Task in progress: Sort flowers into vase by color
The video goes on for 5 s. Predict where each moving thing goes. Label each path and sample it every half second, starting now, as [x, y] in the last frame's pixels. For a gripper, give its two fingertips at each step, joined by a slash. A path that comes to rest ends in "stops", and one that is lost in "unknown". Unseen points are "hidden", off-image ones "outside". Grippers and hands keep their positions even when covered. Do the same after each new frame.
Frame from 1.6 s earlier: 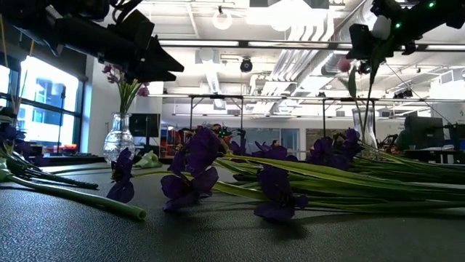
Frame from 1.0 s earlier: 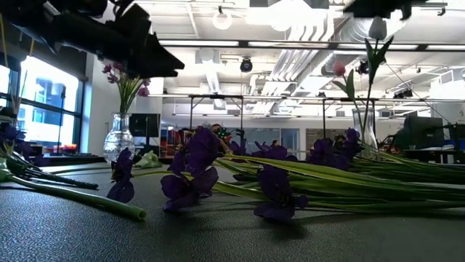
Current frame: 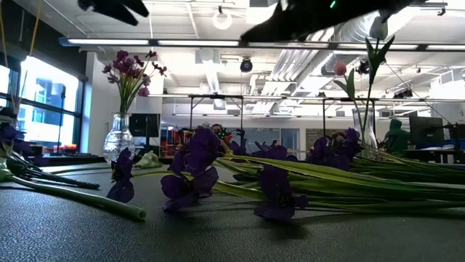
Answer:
purple iris bunch: [38, 175] [38, 175] [38, 175] [38, 175] [38, 175] [44, 169] [67, 165] [73, 164] [75, 163] stops
pale pink flower with green stem: [147, 162] [147, 162] [147, 162] [147, 162] [147, 162] [151, 161] [161, 160] stops
left gripper: [137, 23]/[148, 15] [130, 57]/[143, 51] [123, 90]/[139, 88] [89, 116]/[102, 115] [15, 132]/[17, 127] [17, 146]/[22, 144] [61, 147]/[78, 148] [73, 148]/[94, 148] [77, 148]/[99, 146] [81, 150]/[105, 148] [86, 162]/[113, 165]
right gripper: [240, 39]/[243, 36] [231, 63]/[233, 60] [221, 88]/[222, 84] [214, 101]/[215, 97] [211, 98]/[212, 93] [210, 95]/[211, 90] stops

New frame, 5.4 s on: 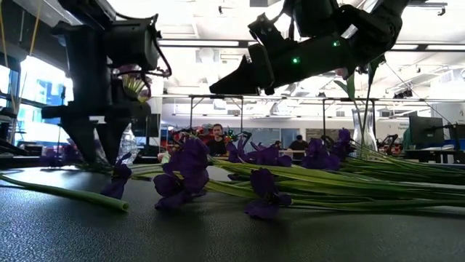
purple iris bunch: [78, 163] [80, 163] [80, 163] [81, 163] [87, 162] [108, 145] [114, 155] [114, 160] [123, 120] [135, 69] [147, 19]
left gripper: [92, 164]/[113, 165] [89, 160]/[97, 160] [86, 161]/[106, 162] [75, 165]/[105, 167] [79, 170]/[98, 174] [88, 155]/[98, 156] [95, 152]/[109, 151] [90, 168]/[107, 168] [104, 135]/[117, 134] [124, 88]/[132, 86] [144, 41]/[147, 39]

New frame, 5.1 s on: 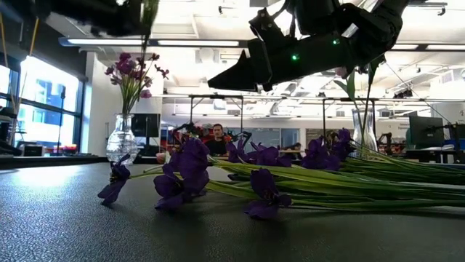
purple iris bunch: [149, 9] [137, 32] [124, 55] [123, 72] [125, 74] [129, 73] [131, 69] [127, 73] [127, 72] [128, 73] [131, 75]
left gripper: [148, 32]/[150, 29] [137, 53]/[138, 49] [125, 74]/[126, 68] [122, 80]/[127, 75] [120, 76]/[127, 71] [119, 82]/[126, 77] [116, 77]/[125, 70] [104, 87]/[116, 80] [96, 74]/[108, 73] [101, 41]/[115, 40] [115, 11]/[123, 9]

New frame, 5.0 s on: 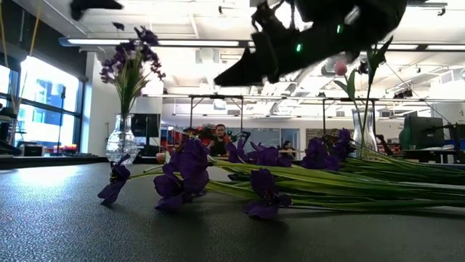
pale pink flower with green stem: [163, 159] [163, 159] [163, 159] [163, 159] [163, 159] [163, 159] [163, 159] [163, 159] [199, 137] [175, 21] hidden
left gripper: [116, 9]/[124, 7] [122, 21]/[126, 20] [149, 43]/[153, 39] [159, 62]/[164, 57] [135, 79]/[141, 72] [130, 100]/[139, 92] [151, 148]/[169, 145] [160, 166]/[168, 163] [173, 135]/[179, 133] [152, 25]/[157, 24] outside
right gripper: [216, 84]/[214, 79] [316, 82]/[314, 78] [416, 128]/[422, 127] [412, 147]/[417, 145] [334, 108]/[330, 102] [264, 96]/[261, 92] [245, 96]/[243, 91] [242, 95]/[240, 91] [253, 84]/[249, 80] [247, 15]/[246, 10] outside

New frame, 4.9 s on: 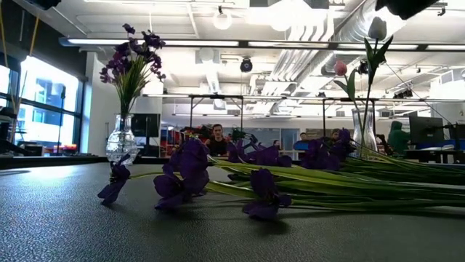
pale pink flower with green stem: hidden [176, 1] hidden hidden [358, 25] [355, 47] [354, 54] [358, 60] [356, 83] [352, 95] [349, 97]
left gripper: outside [161, 2]/[167, 1] [159, 15]/[166, 15] [204, 42]/[209, 32] [213, 47]/[217, 36] [213, 47]/[217, 36] [213, 47]/[217, 36] [213, 47]/[217, 36] [213, 47]/[217, 36] [209, 43]/[214, 32] [195, 25]/[201, 17]
right gripper: outside outside outside [330, 23]/[333, 22] [344, 29]/[349, 27] [347, 48]/[353, 47] [346, 51]/[351, 49] [349, 56]/[355, 54] [349, 62]/[360, 61] [343, 35]/[355, 37] [321, 10]/[327, 10]

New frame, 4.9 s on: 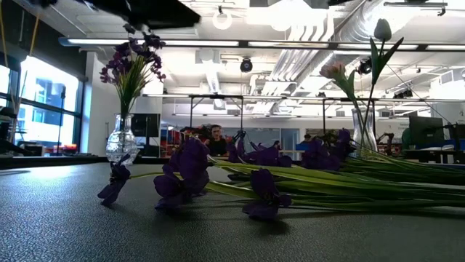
purple iris bunch: [376, 163] [376, 163] [376, 163] [376, 163] [367, 153] [320, 100] [272, 48] [258, 31] [252, 21] [248, 16] [245, 18]
left gripper: [195, 25]/[201, 17] outside outside outside outside outside [141, 93]/[145, 88] [175, 69]/[179, 59] [218, 39]/[221, 23] [244, 20]/[246, 2] [245, 17]/[247, 4]
right gripper: [328, 4]/[333, 4] [296, 34]/[300, 37] [327, 85]/[332, 83] [426, 117]/[433, 117] [423, 165]/[433, 166] [359, 119]/[366, 121] [294, 73]/[298, 77] [269, 47]/[272, 52] [253, 27]/[255, 33] [242, 16]/[245, 22] [240, 19]/[243, 25]

